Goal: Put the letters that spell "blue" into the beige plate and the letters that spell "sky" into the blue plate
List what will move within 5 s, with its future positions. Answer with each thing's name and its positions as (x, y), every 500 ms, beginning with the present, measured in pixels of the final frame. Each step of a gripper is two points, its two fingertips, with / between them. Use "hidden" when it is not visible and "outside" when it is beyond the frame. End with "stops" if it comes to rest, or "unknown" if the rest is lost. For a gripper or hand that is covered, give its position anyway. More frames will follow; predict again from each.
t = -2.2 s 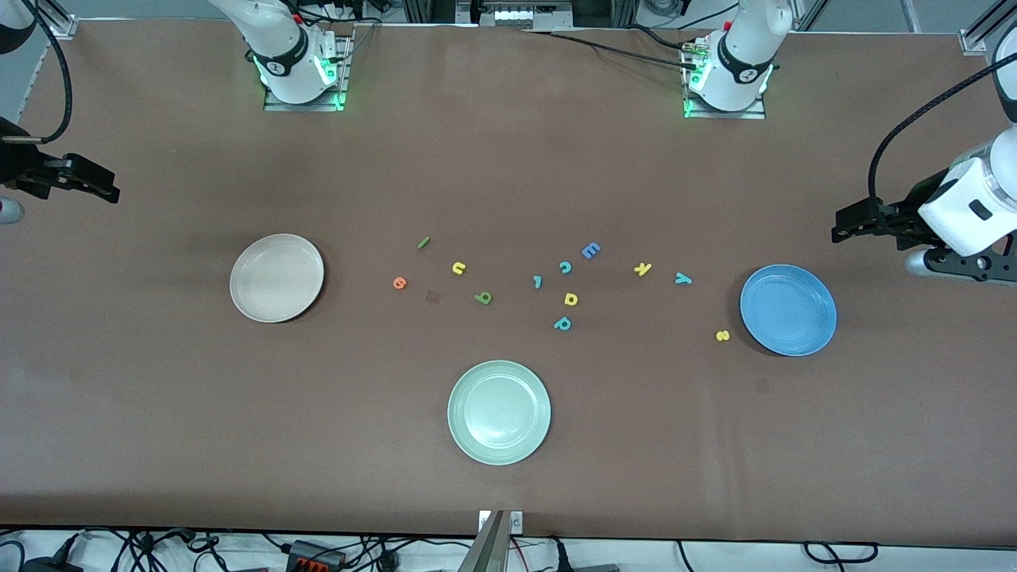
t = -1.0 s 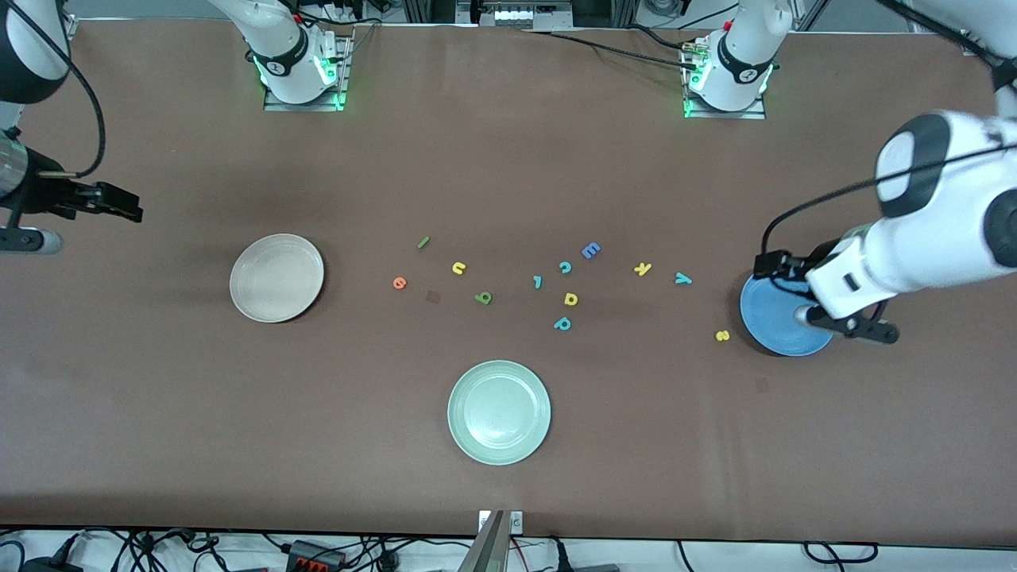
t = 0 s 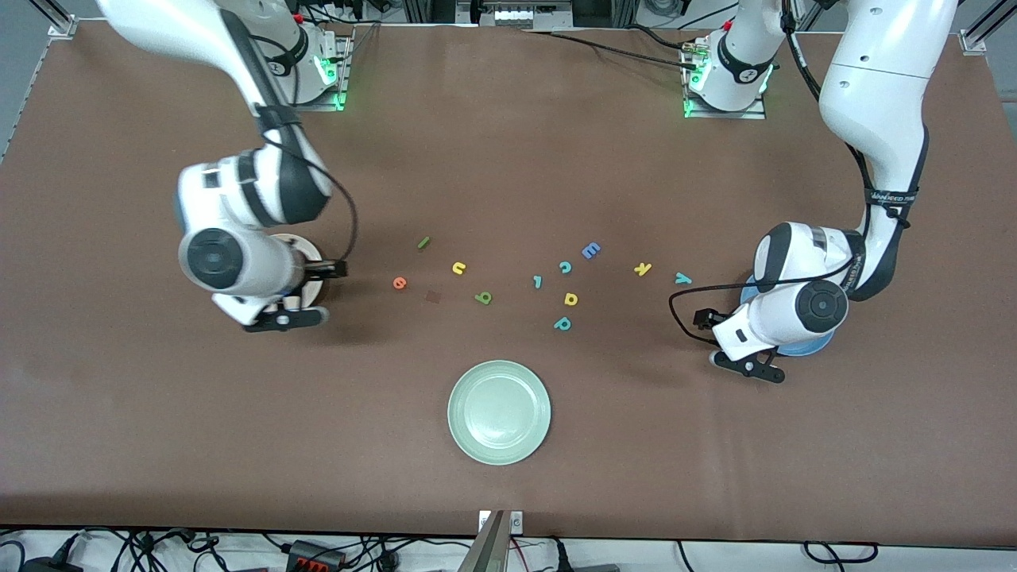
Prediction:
robot's left gripper: (701, 326)/(742, 338) (704, 322)/(741, 337) (715, 330)/(733, 338) (717, 332)/(728, 337) (754, 312)/(766, 317) (759, 300)/(785, 309) (723, 288)/(764, 300) (683, 276)/(723, 288) (659, 268)/(698, 278) (661, 271)/(699, 280) (675, 276)/(692, 279)
robot's right gripper: (289, 278)/(336, 273) (356, 286)/(399, 285) (376, 291)/(414, 295) (379, 284)/(413, 290) (383, 279)/(412, 285) (383, 279)/(411, 285) (388, 282)/(409, 286) (376, 293)/(388, 296) (290, 286)/(302, 291) (280, 277)/(299, 284) (275, 269)/(317, 280)

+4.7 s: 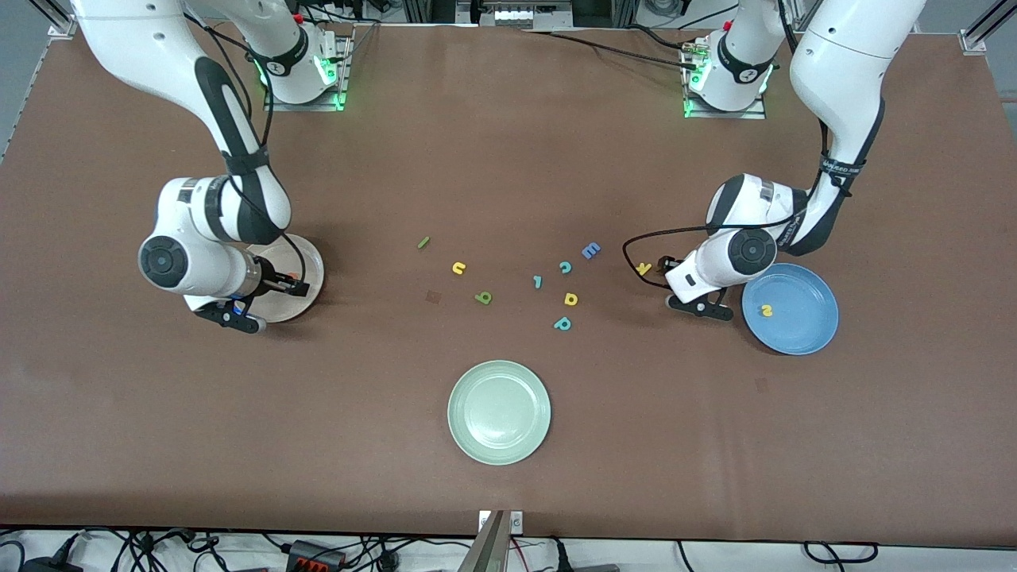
robot's left gripper: (665, 271)/(699, 279) (681, 277)/(688, 279) (699, 287)/(704, 287) (736, 293)/(742, 294) (785, 297)/(792, 298) (746, 289)/(773, 294) (671, 270)/(712, 275) (628, 250)/(667, 260) (637, 260)/(667, 271) (638, 267)/(656, 274) (674, 275)/(684, 279)
robot's right gripper: (271, 277)/(302, 287) (308, 265)/(349, 275) (381, 246)/(416, 263) (401, 241)/(431, 261) (414, 240)/(436, 255) (420, 242)/(433, 251) (424, 247)/(427, 249) (363, 274)/(366, 276) (259, 273)/(263, 275) (247, 273)/(251, 274) (246, 276)/(265, 281)

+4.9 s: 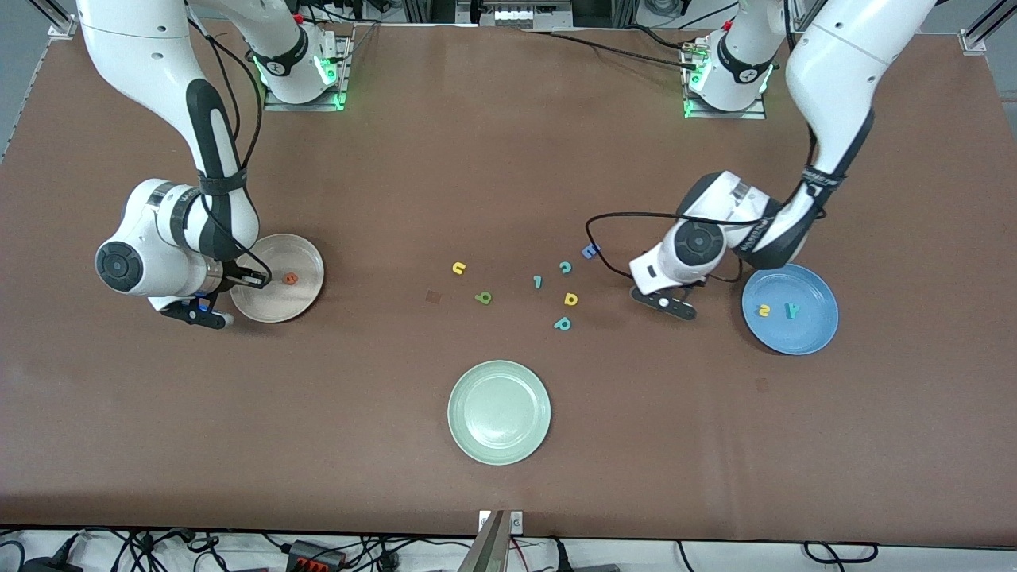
robot's left gripper: (660, 273)/(670, 276) (753, 291)/(764, 295) (769, 288)/(780, 291) (765, 294)/(802, 304) (791, 299)/(844, 310) (846, 258)/(907, 266) (853, 246)/(916, 249) (846, 233)/(908, 236) stops
robot's right gripper: (247, 274)/(261, 277) (291, 286)/(333, 289) (383, 278)/(423, 264) (410, 279)/(443, 255) (429, 280)/(459, 253) (437, 279)/(463, 254) (441, 280)/(463, 259) (446, 281)/(462, 266) (449, 280)/(458, 272) (413, 297)/(423, 290) (292, 296)/(304, 292)

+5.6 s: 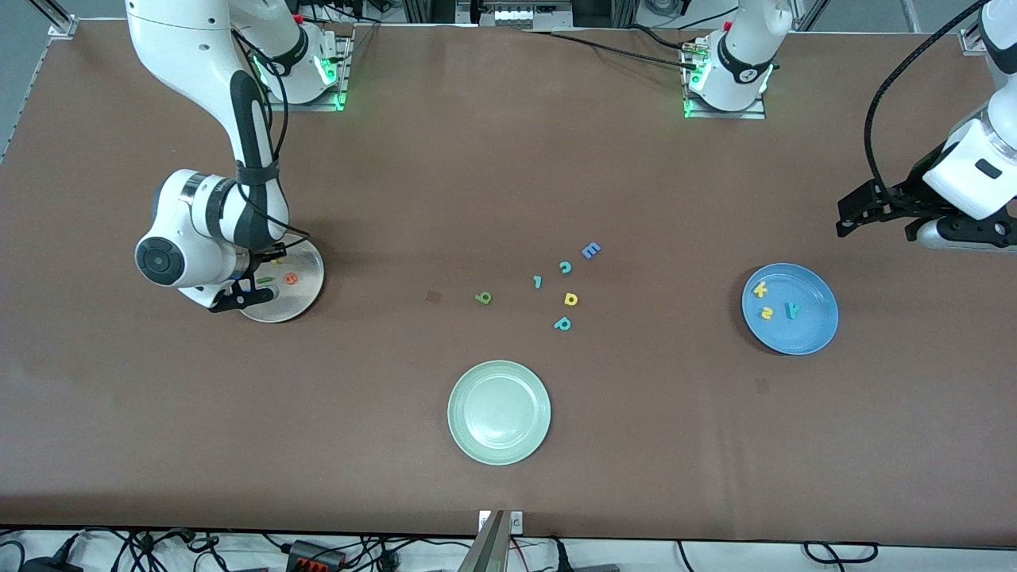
robot's left gripper: (840, 232)/(903, 236) (846, 238)/(910, 241) (858, 252)/(923, 254) stops
robot's right gripper: (264, 257)/(277, 254) (261, 286)/(299, 276) (361, 307)/(402, 290) (423, 301)/(460, 280) (449, 300)/(479, 272) (462, 309)/(490, 280) (473, 305)/(499, 276) (474, 308)/(496, 283) (479, 306)/(487, 296) (464, 315)/(473, 307) (396, 322)/(408, 316)

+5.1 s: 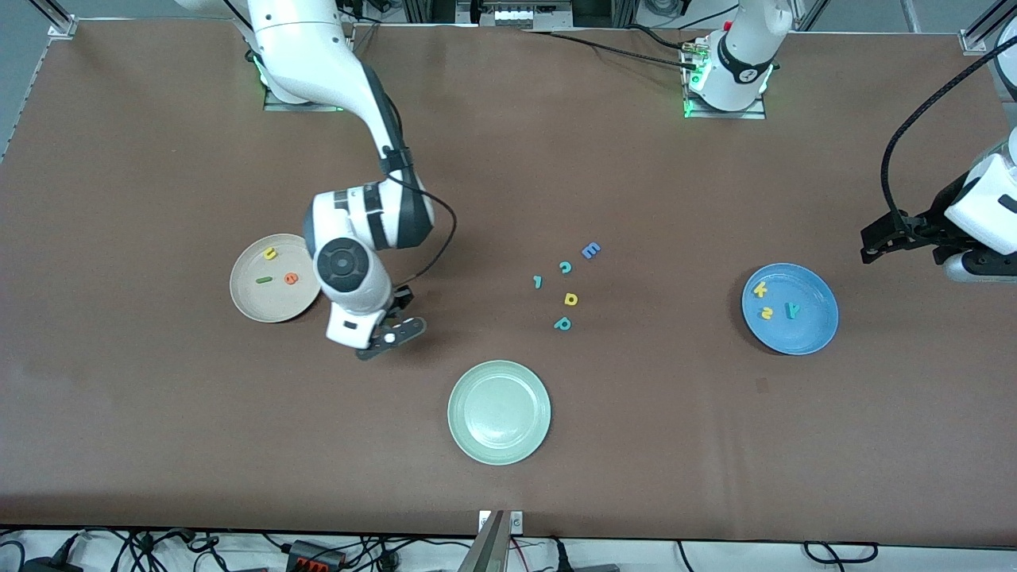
robot's right gripper: (379, 321)/(391, 315) (297, 286)/(309, 283) (273, 259)/(285, 256) (280, 258)/(306, 253) (243, 263)/(288, 258) (191, 267)/(242, 265) (187, 272)/(235, 272) (177, 268)/(232, 272) (75, 255)/(133, 264) (2, 229)/(65, 238) (36, 217)/(97, 223)

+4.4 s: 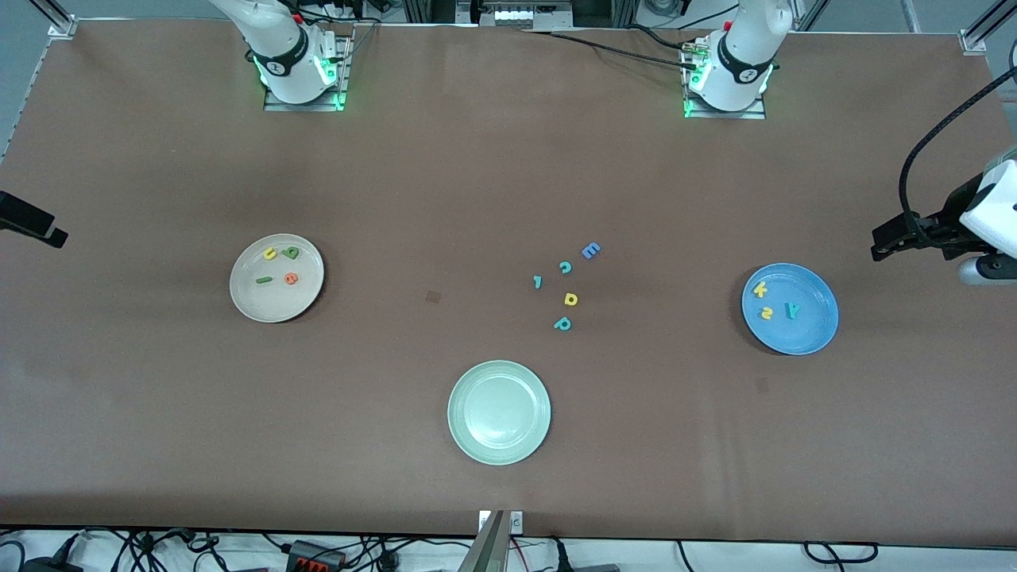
robot's left gripper: (875, 255)/(941, 254) (878, 255)/(942, 254) (877, 255)/(941, 254) (871, 255)/(935, 255) (869, 254)/(934, 254) (857, 243)/(921, 244) (832, 264)/(890, 266) (784, 307)/(835, 310) (761, 321)/(807, 323) (738, 314)/(781, 317) (768, 315)/(817, 318)
robot's right gripper: (1, 232)/(63, 242) (30, 220)/(93, 227) (43, 199)/(105, 204) (46, 199)/(109, 204) (45, 201)/(107, 206) (50, 203)/(112, 208) (51, 203)/(113, 208) (56, 207)/(118, 211) stops

